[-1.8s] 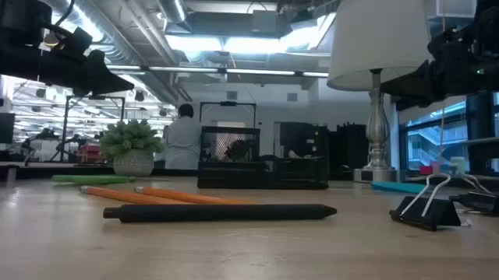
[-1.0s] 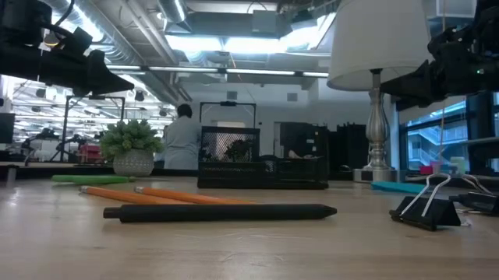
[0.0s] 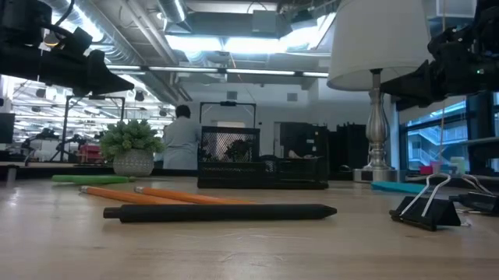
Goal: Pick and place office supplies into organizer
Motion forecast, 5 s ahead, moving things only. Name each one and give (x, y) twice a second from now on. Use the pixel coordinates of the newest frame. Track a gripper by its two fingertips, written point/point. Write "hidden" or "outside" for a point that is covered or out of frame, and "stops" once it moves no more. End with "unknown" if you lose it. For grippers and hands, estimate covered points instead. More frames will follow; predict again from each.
robot's left gripper: (133, 87)/(133, 87) (133, 87)/(133, 87) (133, 87)/(133, 87) (133, 87)/(133, 87) (133, 86)/(134, 86) (134, 85)/(137, 76) (141, 89)/(145, 83) (140, 99)/(137, 96) (78, 129)/(85, 129) (55, 149)/(66, 152) (46, 165)/(57, 171)

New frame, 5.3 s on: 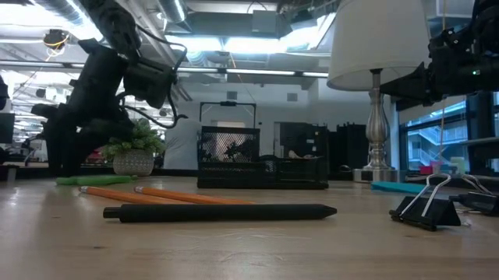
green-handled scissors: (96, 180) (97, 179) (97, 179) (97, 179) (97, 179) (97, 179) (96, 180) (103, 170) (114, 153) (132, 129) (175, 81)
robot's left gripper: (54, 171)/(66, 175) (55, 168)/(66, 172) (76, 170)/(88, 172) (71, 171)/(83, 174) (66, 170)/(79, 173) (66, 170)/(78, 173) (60, 172)/(72, 176) (53, 184)/(63, 189) (66, 183)/(67, 183) (102, 113)/(102, 113) (166, 69)/(166, 69)

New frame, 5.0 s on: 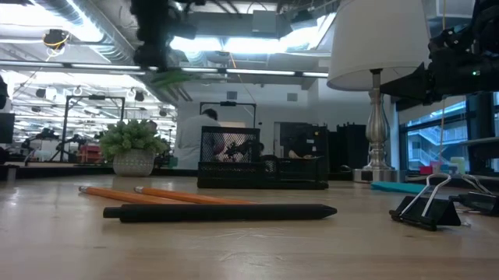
green-handled scissors: (175, 81) (207, 78) (216, 95) (221, 119) (221, 121) (222, 122) (222, 122) (235, 119) stops
black mesh desk organizer: (260, 164) (260, 164) (260, 164) (260, 164) (260, 164) (261, 164) (261, 164) (279, 164) stops
robot's left gripper: (166, 69)/(166, 69) (197, 59)/(196, 60) (210, 74)/(209, 75) (216, 91)/(215, 93) (219, 89)/(217, 92) (222, 90)/(219, 93) (223, 89)/(220, 92) (233, 86)/(230, 90) (234, 88)/(230, 93) stops

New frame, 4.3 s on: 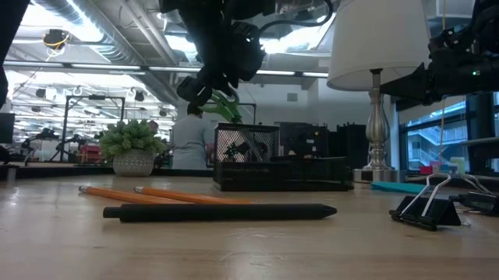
robot's left gripper: (234, 87)/(229, 93) (235, 87)/(229, 94) (236, 91)/(231, 98) (238, 88)/(229, 100) (238, 84)/(230, 96) (239, 84)/(230, 96) (240, 84)/(232, 96) (244, 82)/(237, 94) (241, 62)/(236, 74) (216, 26)/(222, 23) (193, 63)/(196, 57)
robot's right gripper: (379, 89)/(379, 90) (379, 88)/(379, 90) (379, 88)/(379, 91) (379, 88)/(379, 91) (379, 88)/(379, 90) (381, 81)/(380, 84) (375, 68)/(374, 72) (352, 69)/(351, 73) (325, 77)/(324, 81) (322, 86)/(322, 91) (322, 85)/(321, 89)

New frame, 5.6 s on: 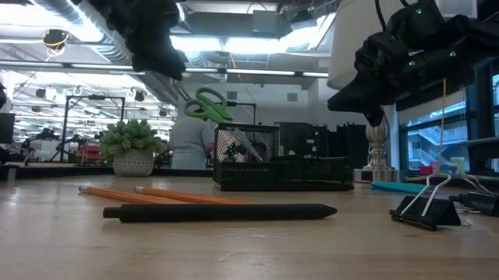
green-handled scissors: (224, 121) (224, 121) (224, 121) (224, 121) (224, 121) (224, 121) (223, 120) (228, 102) (227, 108) (222, 119) (219, 123)
black mesh desk organizer: (279, 164) (279, 164) (279, 164) (279, 164) (279, 164) (279, 164) (279, 164) (273, 164) (273, 163) (271, 163) (267, 163)
robot's left gripper: (181, 78)/(184, 71) (171, 115)/(176, 109) (177, 120)/(181, 114) (184, 125)/(186, 122) (186, 122)/(188, 119) (192, 113)/(194, 109) (194, 109)/(195, 106) (205, 85)/(205, 84) (206, 85)/(206, 83) (200, 95)/(200, 94) (199, 96)/(200, 93)

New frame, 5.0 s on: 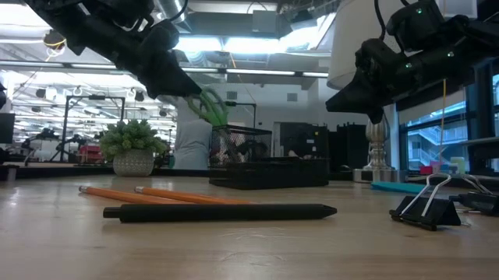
green-handled scissors: (219, 123) (219, 123) (219, 123) (219, 123) (220, 123) (224, 125) (233, 128) (238, 129) stops
black mesh desk organizer: (267, 163) (267, 163) (267, 163) (267, 163) (269, 163) (274, 164) (284, 165) (288, 166) stops
robot's left gripper: (199, 96)/(200, 93) (198, 67)/(199, 61) (208, 44)/(207, 36) (220, 64)/(219, 56) (226, 82)/(227, 74) (226, 82)/(226, 74) (226, 81)/(226, 74) (226, 79)/(226, 72) (220, 52)/(218, 48) (180, 102)/(171, 100) (165, 107)/(151, 108)
robot's right gripper: (326, 105)/(326, 108) (325, 105)/(326, 108) (306, 112)/(308, 114) (280, 136)/(282, 136) (277, 157)/(279, 158) (299, 169)/(300, 169) (311, 175)/(311, 175) (311, 169)/(312, 169) (310, 95)/(311, 95) (324, 44)/(324, 45) (333, 53)/(334, 54)

